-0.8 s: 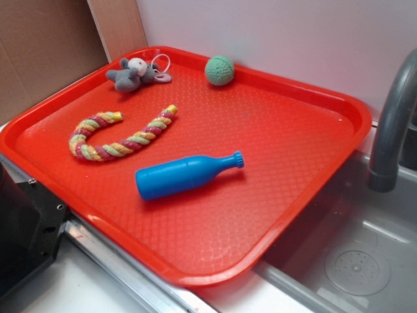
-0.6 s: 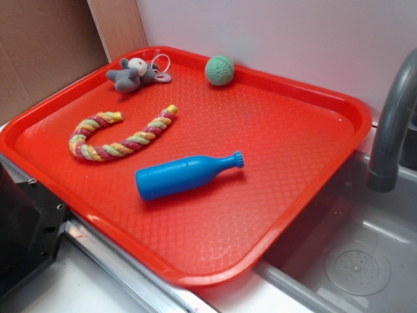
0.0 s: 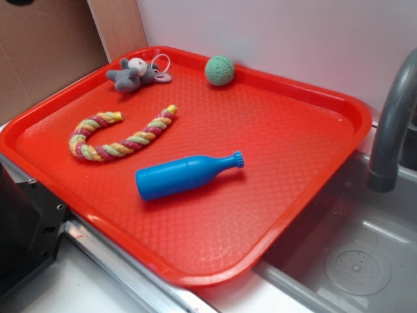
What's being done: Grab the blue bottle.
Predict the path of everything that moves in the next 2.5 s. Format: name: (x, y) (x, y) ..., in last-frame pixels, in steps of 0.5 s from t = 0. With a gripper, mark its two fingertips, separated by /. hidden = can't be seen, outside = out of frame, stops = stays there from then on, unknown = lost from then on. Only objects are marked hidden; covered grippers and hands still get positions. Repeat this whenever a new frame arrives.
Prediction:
blue plastic bottle: (184, 175) (184, 175) (184, 175) (179, 169) (174, 162) (171, 156)
robot's right gripper: outside (95, 17)/(114, 36) (151, 82)/(175, 109) (189, 145)/(209, 176) (194, 165)/(210, 194) (183, 140)/(199, 160)

